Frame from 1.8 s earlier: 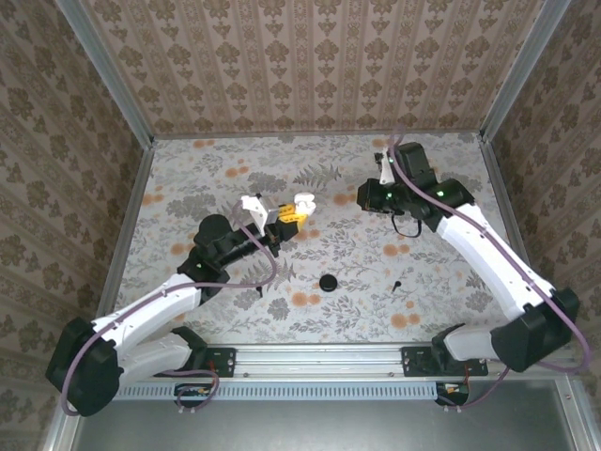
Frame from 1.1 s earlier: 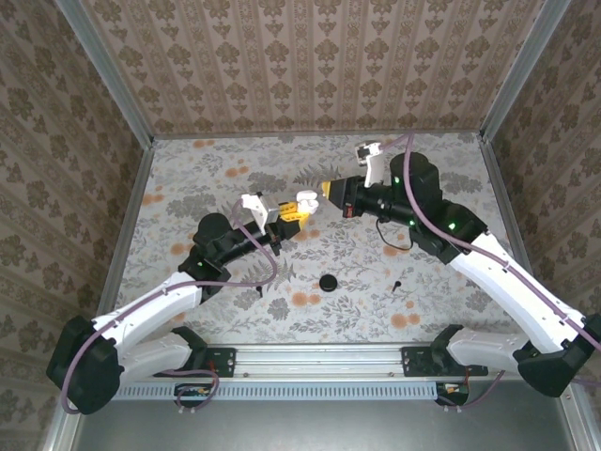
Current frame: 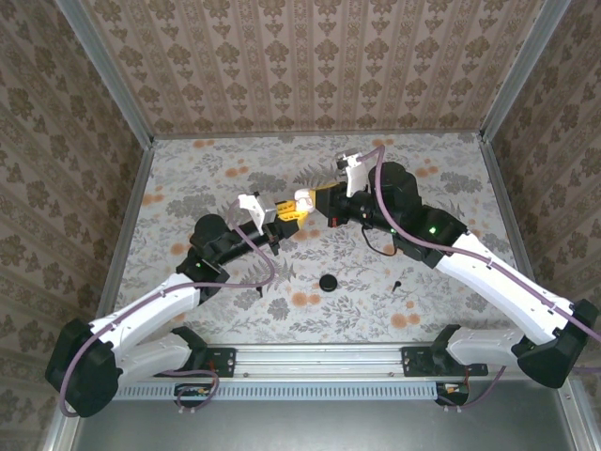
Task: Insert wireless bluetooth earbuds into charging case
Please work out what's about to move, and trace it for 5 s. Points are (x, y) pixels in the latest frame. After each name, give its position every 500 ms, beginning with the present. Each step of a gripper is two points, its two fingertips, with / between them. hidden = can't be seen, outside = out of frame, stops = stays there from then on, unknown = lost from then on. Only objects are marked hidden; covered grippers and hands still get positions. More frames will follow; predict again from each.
white charging case: (305, 200) (304, 201) (304, 201) (303, 200) (304, 203) (302, 202) (304, 203) (310, 204) (317, 205) stops
white earbud: (309, 198) (308, 199) (307, 199) (306, 198) hidden hidden (309, 200) (315, 201) (321, 201) (327, 202) hidden
robot's left gripper: (304, 207)/(305, 209) (304, 208)/(305, 209) (304, 207)/(305, 209) (304, 207)/(305, 209) (303, 209)/(304, 211) (303, 209)/(304, 210) (303, 209)/(304, 211) (311, 209)/(312, 211) (318, 213)/(319, 214) stops
robot's right gripper: (310, 192)/(311, 191) (308, 193)/(309, 193) (307, 192)/(308, 192) (305, 196)/(305, 196) (304, 199)/(306, 198) (302, 200)/(312, 198) (317, 186)/(330, 185) (331, 174)/(340, 176) (325, 181)/(331, 185) (317, 186)/(321, 189) (314, 189)/(318, 192)

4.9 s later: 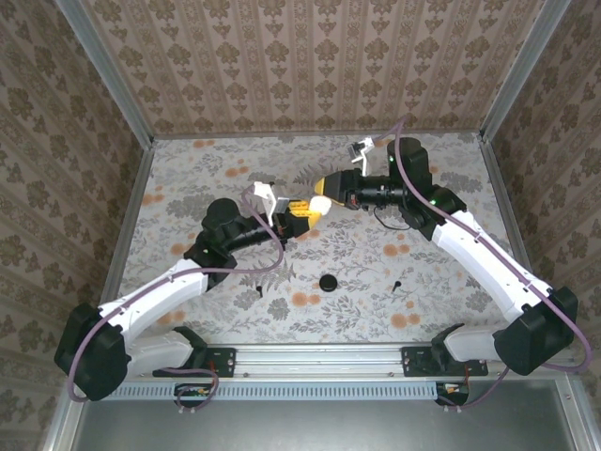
white charging case: (320, 205) (319, 206) (303, 213) (286, 221) (278, 215) (274, 209) stops
round black charging case: (328, 283) (328, 283) (328, 283) (328, 283) (328, 283) hidden (328, 283) (328, 283) (332, 278) (334, 265) (335, 243)
robot's left gripper: (318, 209)/(319, 211) (317, 208)/(318, 209) (283, 196)/(284, 196) (272, 229)/(273, 229) (283, 220)/(284, 220) (265, 210)/(272, 207) (236, 215)/(246, 212) (232, 252)/(244, 249) (227, 250)/(241, 246) (237, 227)/(250, 228) (293, 215)/(306, 227)
robot's right gripper: (314, 189)/(318, 191) (314, 192)/(320, 195) (344, 206)/(357, 210) (334, 270)/(349, 264) (331, 277)/(345, 268) (325, 287)/(340, 275) (319, 290)/(334, 271) (320, 295)/(334, 272) (323, 288)/(331, 277) (322, 249)/(335, 246) (320, 210)/(331, 214)

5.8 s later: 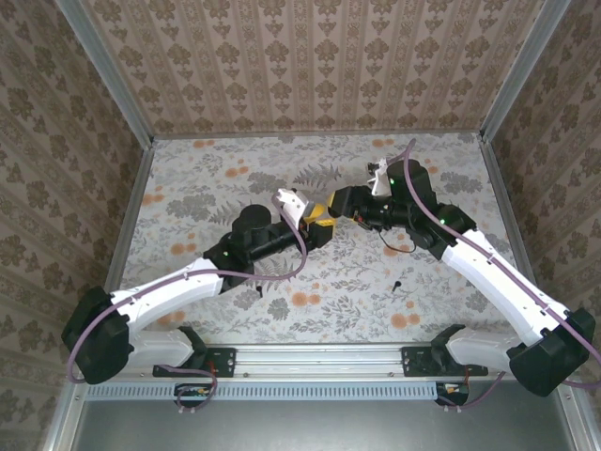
round black charging case: (335, 208) hidden hidden (318, 187) (303, 175) (307, 175) (313, 178) (316, 188) (316, 196) stops
robot's left gripper: (327, 208)/(338, 220) (335, 204)/(343, 213) (339, 204)/(341, 206) (310, 184)/(312, 185) (298, 175)/(299, 177) (302, 174)/(302, 175) (308, 174)/(308, 175) (293, 187)/(297, 197) (302, 193)/(304, 207) (309, 193)/(310, 205) (312, 195)/(312, 204)
robot's right gripper: (327, 202)/(337, 208) (328, 204)/(338, 211) (330, 200)/(342, 208) (339, 187)/(350, 193) (320, 173)/(325, 175) (315, 174)/(316, 174) (312, 175)/(312, 175) (317, 189)/(318, 187) (316, 198)/(317, 194) stops

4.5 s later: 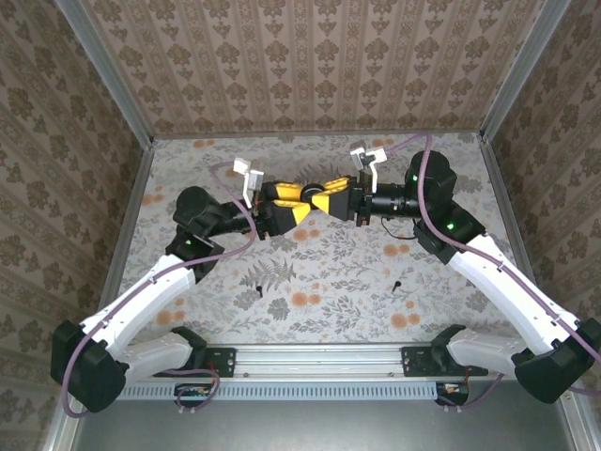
round black charging case: (314, 196) (313, 197) (314, 199) (313, 211) (304, 210) (292, 211) (257, 222) (236, 229) (236, 232) (236, 234) (241, 233)
black earbud: (259, 290) (259, 290) (259, 290) (259, 290) (259, 290) (259, 290) (259, 290) (259, 290) (259, 290) (260, 291) (275, 288)
robot's left gripper: (309, 194)/(310, 205) (312, 195)/(312, 204) (313, 204)/(313, 206) (310, 218)/(311, 220) (309, 221)/(309, 223) (287, 218)/(288, 220) (244, 232)/(246, 234) (233, 240)/(235, 242) (234, 242)/(236, 244) stops
robot's right gripper: (314, 198)/(315, 194) (313, 199)/(314, 195) (312, 201)/(314, 194) (311, 203)/(314, 196) (319, 193)/(325, 188) (329, 188)/(338, 187) (290, 239)/(302, 239) (250, 277)/(260, 275) (251, 287)/(261, 284) (252, 292)/(261, 289) (257, 290)/(261, 288)

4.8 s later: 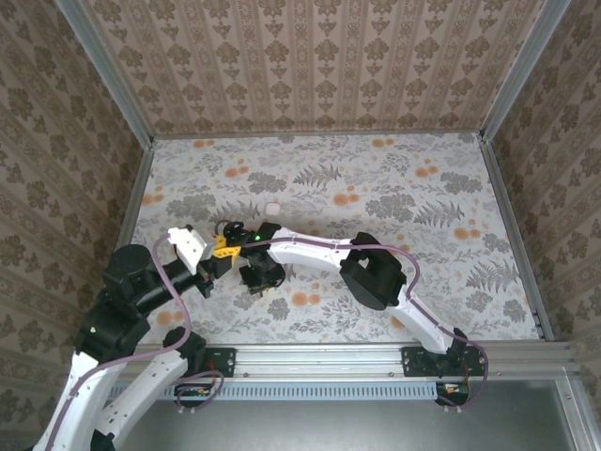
round black charging case: (237, 235) (248, 231) (280, 225) (295, 225) (294, 225) (294, 225) (293, 225) (296, 224) (302, 222) (308, 221) (312, 222)
black earbud: (260, 291) (298, 283) (347, 274) (347, 274) (348, 274) (349, 270) (350, 267) (350, 265) hidden (314, 217) (313, 219)
robot's left gripper: (234, 243)/(236, 245) (243, 241)/(245, 243) (281, 234)/(282, 235) (295, 232)/(296, 234) (292, 232)/(294, 234) (291, 232)/(293, 234) (291, 234)/(292, 236) (294, 230)/(295, 232) (300, 230)/(301, 232) (308, 232)/(309, 234) (311, 229)/(312, 231)
robot's right gripper: (254, 291)/(260, 289) (283, 284)/(287, 283) (341, 273)/(347, 272) (339, 267)/(353, 265) (339, 269)/(351, 267) (341, 273)/(349, 271) (345, 272)/(348, 271) (347, 246)/(351, 245) (345, 212)/(348, 211) (326, 206)/(329, 204) (313, 214)/(315, 211)

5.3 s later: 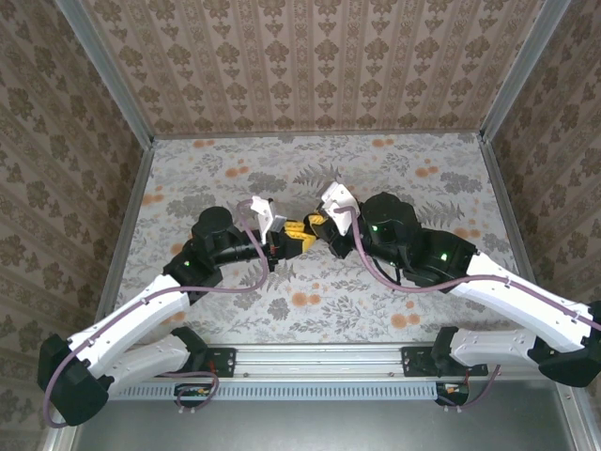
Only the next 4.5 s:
round black charging case: (314, 225) (314, 227) (314, 228) (314, 228) (313, 228) (326, 231) (343, 235) (355, 240) (362, 246) (362, 244)
black earbud: (311, 223) hidden hidden hidden (316, 225) (328, 229) (345, 233) (356, 237) (362, 243) (362, 241)
robot's left gripper: (313, 233)/(314, 235) (313, 234)/(314, 236) (314, 235)/(314, 238) (313, 238)/(314, 241) (312, 235)/(313, 237) (323, 236)/(323, 238) (341, 239)/(342, 241) (352, 245)/(352, 247) (359, 252)/(360, 255) (360, 250)/(360, 253)
robot's right gripper: (309, 217)/(312, 214) (306, 221)/(308, 218) (310, 224)/(312, 221) (304, 234)/(309, 225) (303, 229)/(317, 210) (358, 197)/(380, 193) (388, 252)/(409, 259) (389, 272)/(406, 280) (389, 276)/(401, 281) (390, 278)/(403, 283)

